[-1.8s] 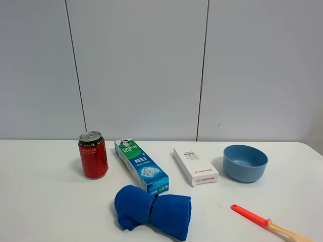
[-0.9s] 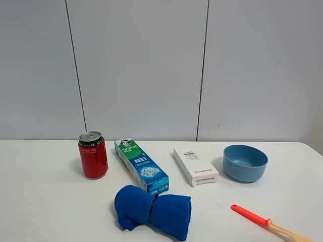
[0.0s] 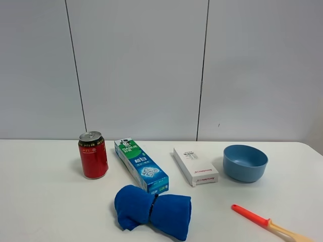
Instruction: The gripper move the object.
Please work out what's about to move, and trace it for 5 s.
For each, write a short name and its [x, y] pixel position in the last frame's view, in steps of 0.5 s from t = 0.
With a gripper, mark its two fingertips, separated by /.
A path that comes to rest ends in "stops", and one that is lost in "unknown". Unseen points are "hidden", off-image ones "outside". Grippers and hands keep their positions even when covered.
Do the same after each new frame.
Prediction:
blue bowl: [245, 163] [245, 163] [245, 163] [245, 163] [245, 163] [245, 163] [245, 163] [245, 163] [252, 166] [259, 168] [260, 156]
black robot gripper: outside [301, 64]/[322, 66] [249, 102]/[281, 102] [210, 139]/[241, 131] [216, 154]/[247, 143] [213, 170]/[243, 157] [216, 180]/[243, 165] [227, 183]/[249, 166] [242, 179]/[247, 172] [246, 175]/[249, 171] [248, 155]/[251, 152]

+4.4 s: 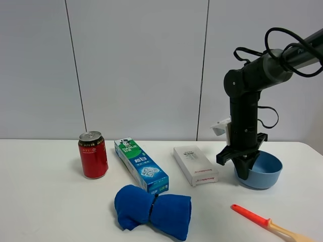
blue bowl: [258, 169] [261, 161] [256, 137] [238, 121] [155, 124] [94, 156] [73, 178] [72, 191] [71, 199] [68, 202] [68, 202]
black robot gripper: [245, 179]/[248, 174] [249, 160]/[252, 157] [246, 135]/[249, 133] [231, 119]/[234, 117] [146, 126]/[150, 123] [81, 163]/[86, 158] [59, 191]/[64, 185] [57, 210]/[62, 204] [56, 222]/[61, 215] [48, 230]/[67, 207] [10, 150]/[53, 126]

